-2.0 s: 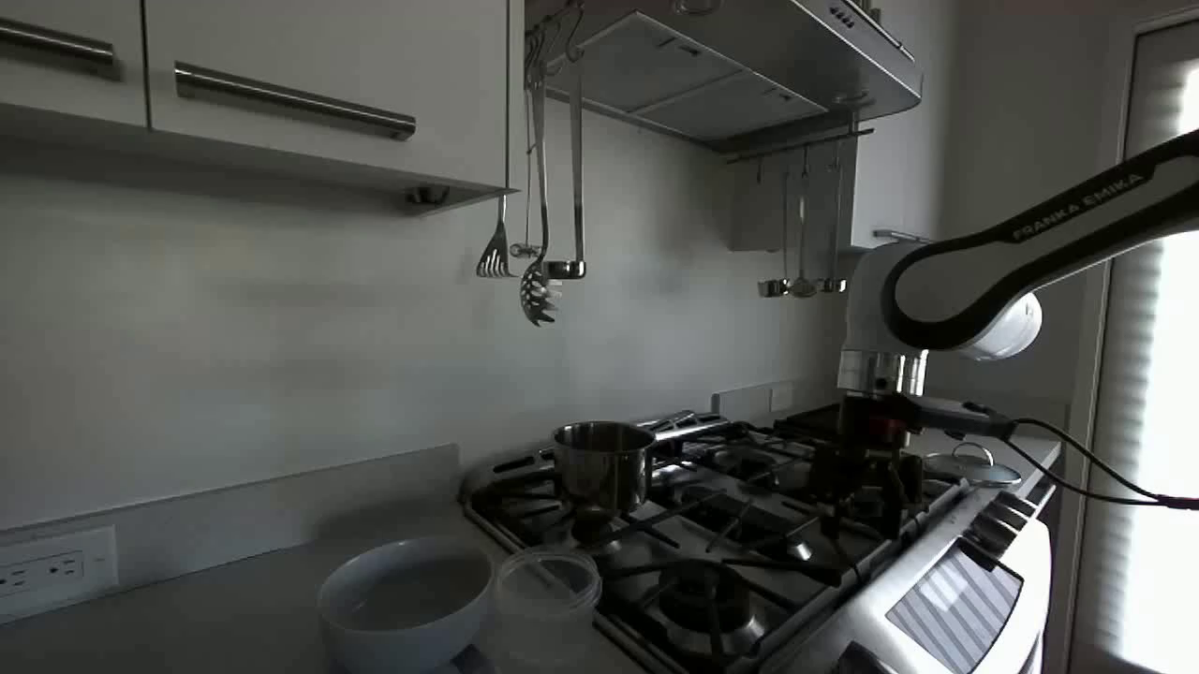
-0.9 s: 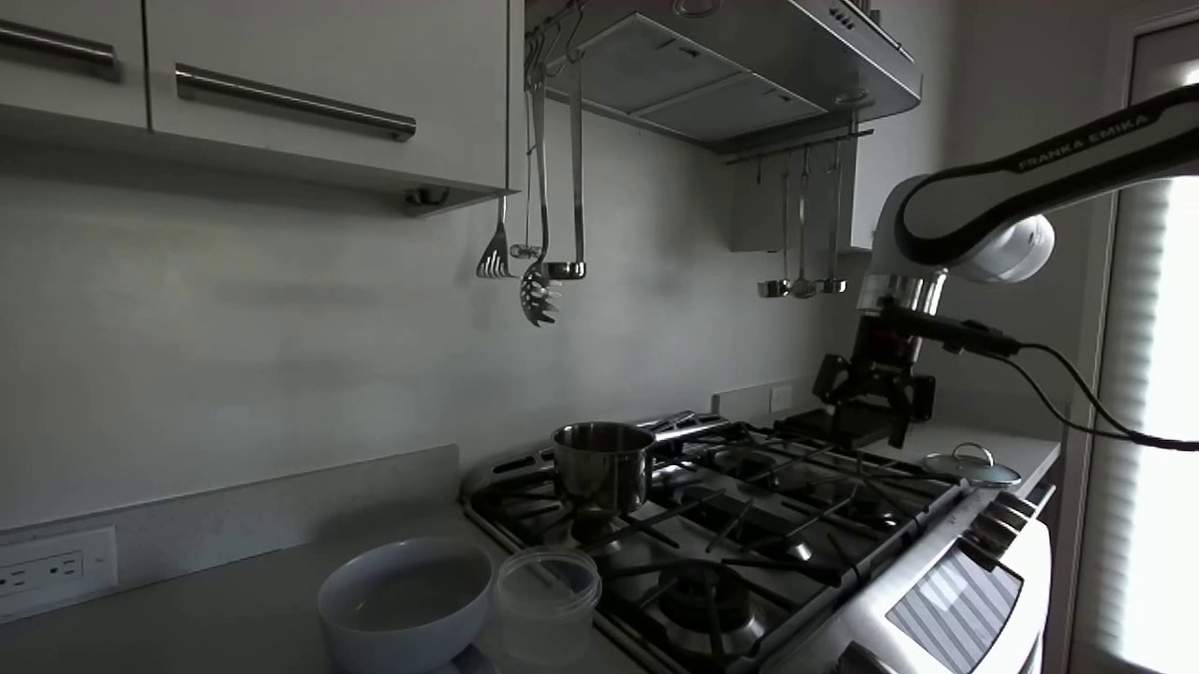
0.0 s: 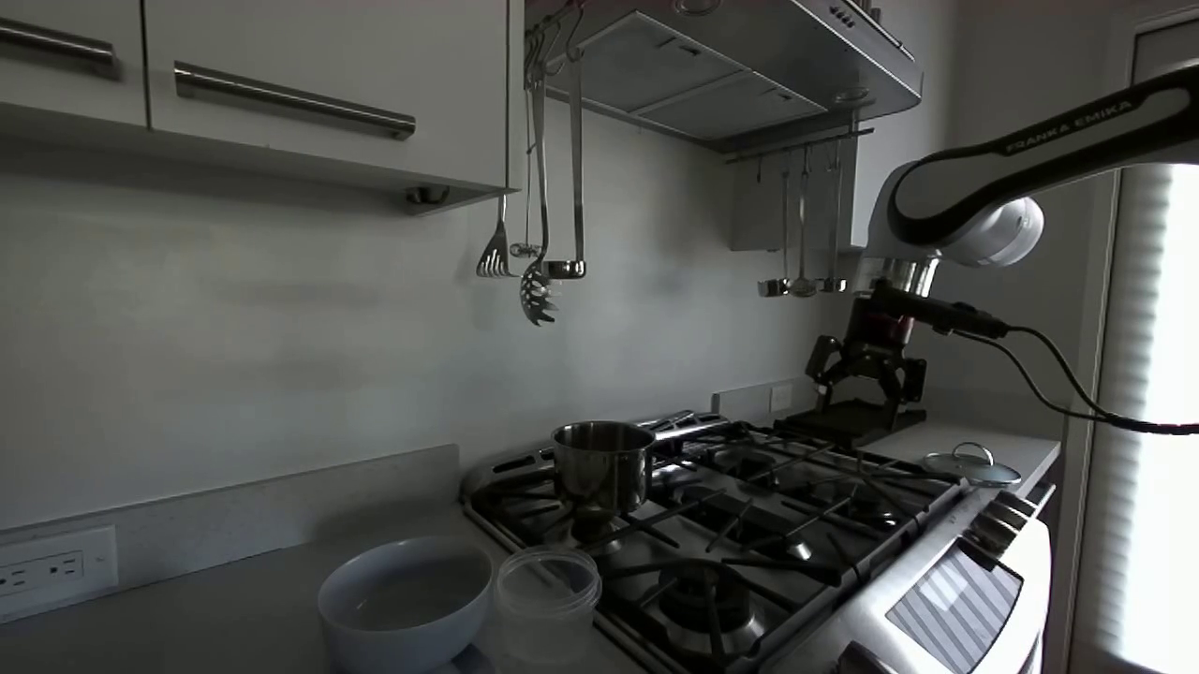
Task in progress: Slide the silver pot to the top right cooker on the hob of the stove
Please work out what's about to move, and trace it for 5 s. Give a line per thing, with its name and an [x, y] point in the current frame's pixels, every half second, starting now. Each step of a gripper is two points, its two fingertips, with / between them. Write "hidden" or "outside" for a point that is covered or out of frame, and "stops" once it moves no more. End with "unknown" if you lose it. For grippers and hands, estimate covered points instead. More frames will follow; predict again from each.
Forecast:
gripper: [882, 428]/[823, 415] [852, 402]/[794, 394] [803, 403]/[749, 401] [777, 405]/[725, 404] [768, 403]/[721, 401] [734, 400]/[698, 394] [721, 400]/[688, 390] [711, 399]/[687, 382] [707, 416]/[687, 392] [701, 425]/[682, 399] [685, 423]/[676, 407]

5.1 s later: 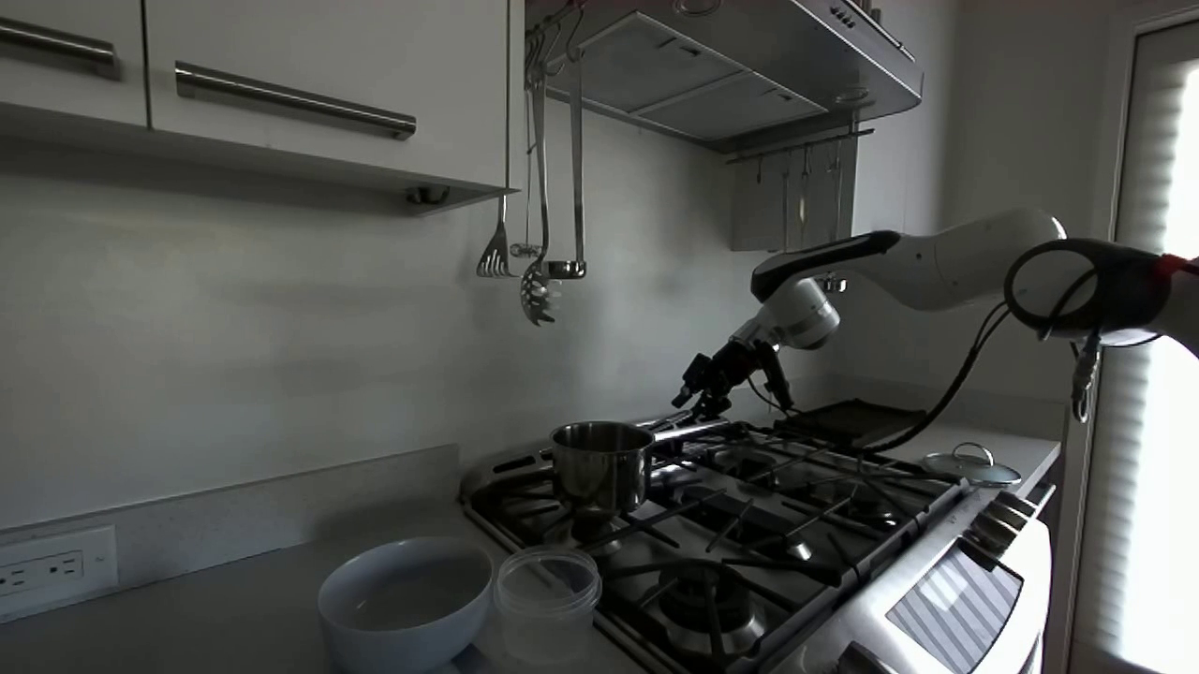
silver pot: [607, 462] [607, 462] [605, 462] [608, 461] [620, 459] [633, 456] [641, 453] [645, 453] [648, 451] [649, 451] [661, 446]
gripper: [684, 424]/[675, 409] [683, 427]/[674, 411] [677, 419]/[674, 414] [679, 420]/[676, 415] [693, 419]/[691, 414] [706, 419]/[704, 414] [719, 415]/[717, 410] [725, 418]/[723, 413] [732, 419]/[729, 414] [731, 418]/[728, 413] [744, 416]/[742, 411]

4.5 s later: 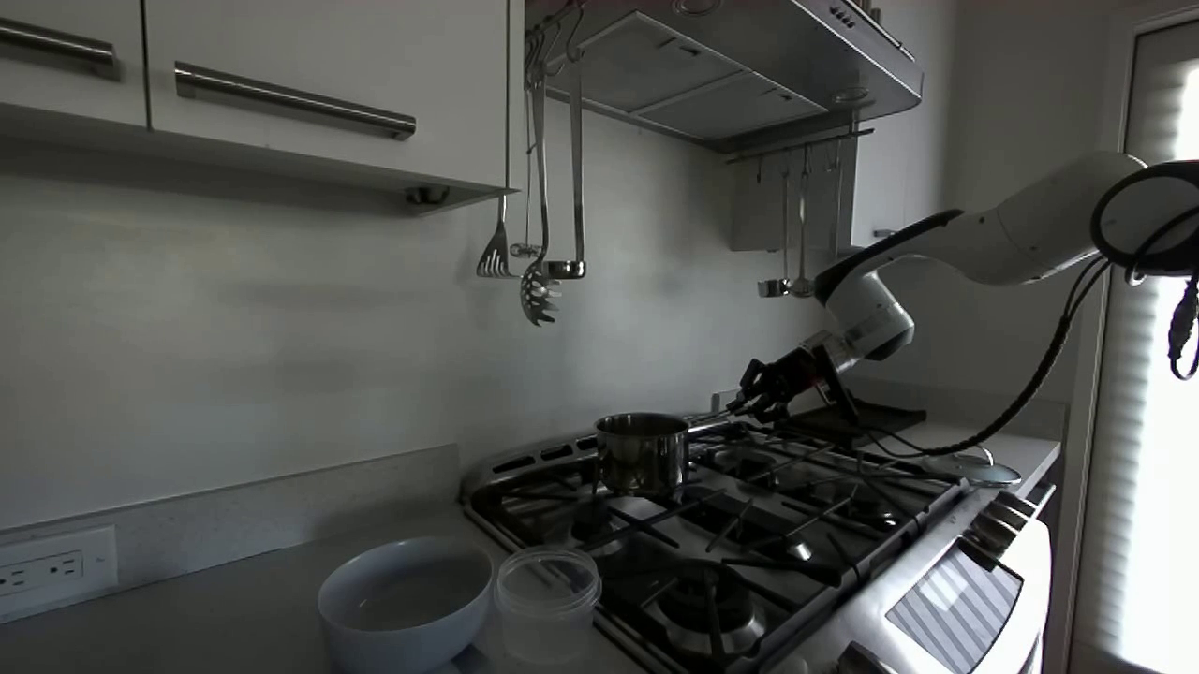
silver pot: [648, 451] [660, 446] [672, 441] [684, 438] [698, 436] [711, 434] [726, 433] [736, 433] [738, 432] [746, 429] [757, 424]
gripper: [731, 418]/[729, 413] [743, 416]/[741, 411] [753, 417]/[750, 412] [768, 415]/[765, 410] [777, 416]/[775, 411] [796, 416]/[793, 411] [810, 414]/[808, 409] [813, 408]/[811, 403] [812, 407]/[809, 402] [820, 404]/[818, 399] [829, 404]/[827, 400]

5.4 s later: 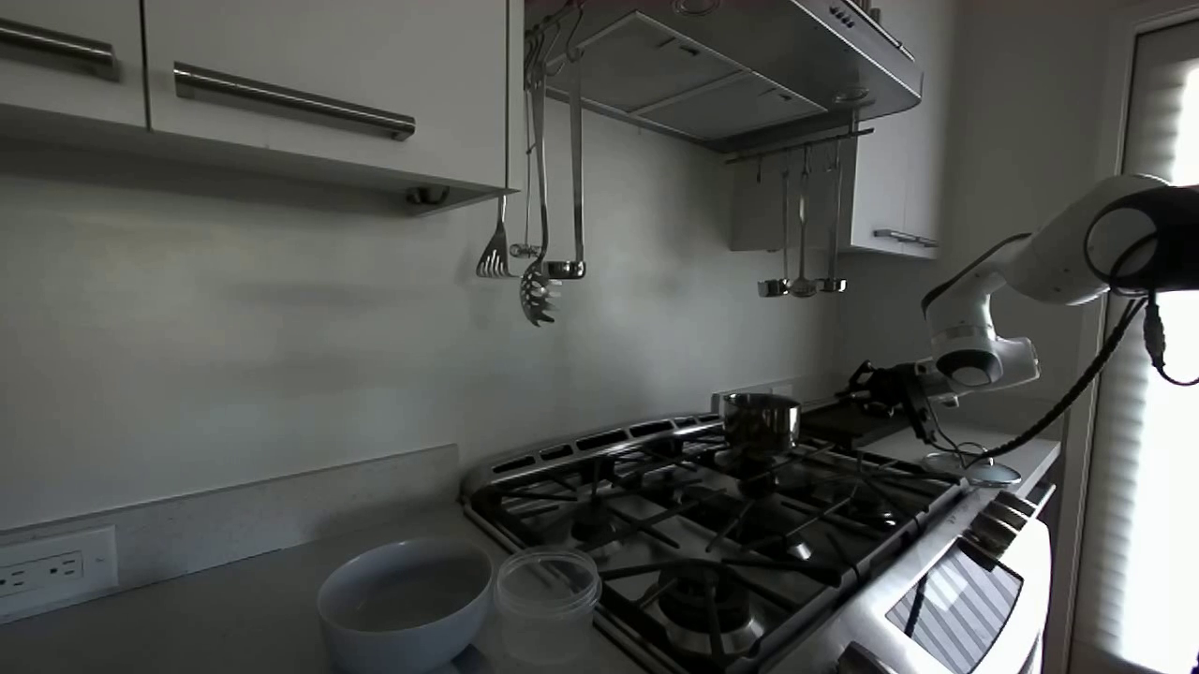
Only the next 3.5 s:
gripper: [837, 402]/[835, 397] [846, 409]/[840, 395] [870, 422]/[849, 390] [891, 423]/[863, 393] [911, 407]/[877, 382] [935, 387]/[896, 366] [948, 367]/[908, 349] unknown

